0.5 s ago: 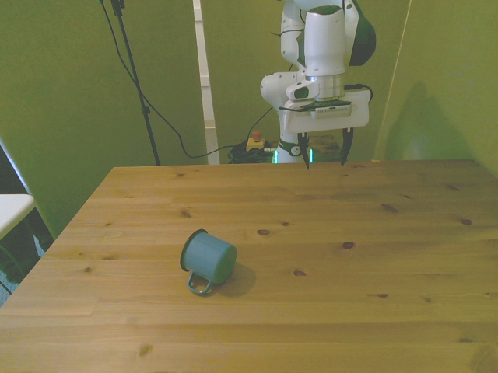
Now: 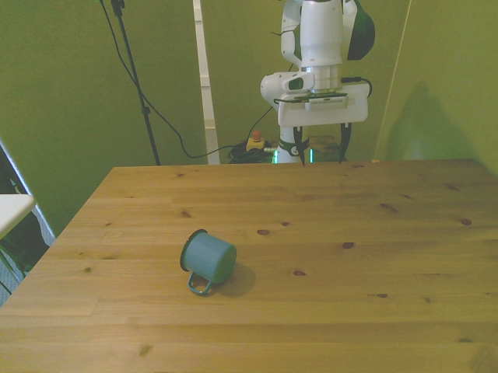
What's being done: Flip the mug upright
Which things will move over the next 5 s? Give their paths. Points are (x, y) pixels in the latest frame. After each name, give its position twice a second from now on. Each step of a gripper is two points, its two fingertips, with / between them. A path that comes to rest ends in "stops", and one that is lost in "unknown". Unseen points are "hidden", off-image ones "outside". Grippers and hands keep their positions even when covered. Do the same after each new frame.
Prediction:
teal enamel mug: (208, 260) (208, 260) (208, 260) (208, 260) (208, 260) (208, 260) (208, 260) (208, 260) (208, 260) (210, 261) (225, 268)
gripper: (299, 161)/(333, 159) (251, 165)/(288, 166) (205, 175)/(240, 181) (158, 200)/(189, 202) (169, 227)/(200, 225) (178, 233)/(204, 226) (178, 242)/(199, 232) (201, 251)/(220, 236) (216, 256)/(234, 236) (224, 264)/(242, 243) (230, 263)/(243, 248)

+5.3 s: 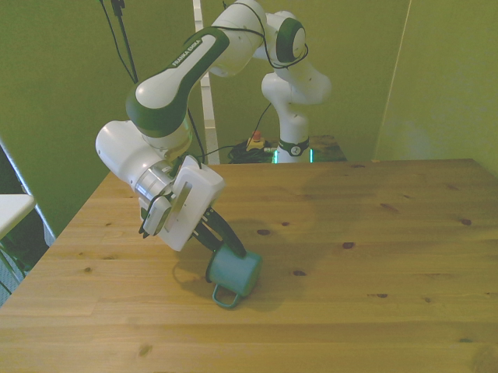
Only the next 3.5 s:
teal enamel mug: (233, 272) (239, 252) (245, 233) (251, 220) (259, 235) (267, 251) (267, 265) (264, 269)
gripper: (236, 259)/(242, 253) (239, 256)/(239, 256) (251, 232)/(251, 232) (290, 210)/(290, 210) (308, 228)/(308, 228) (290, 254)/(290, 254) (287, 269)/(287, 269) (287, 270)/(287, 270)

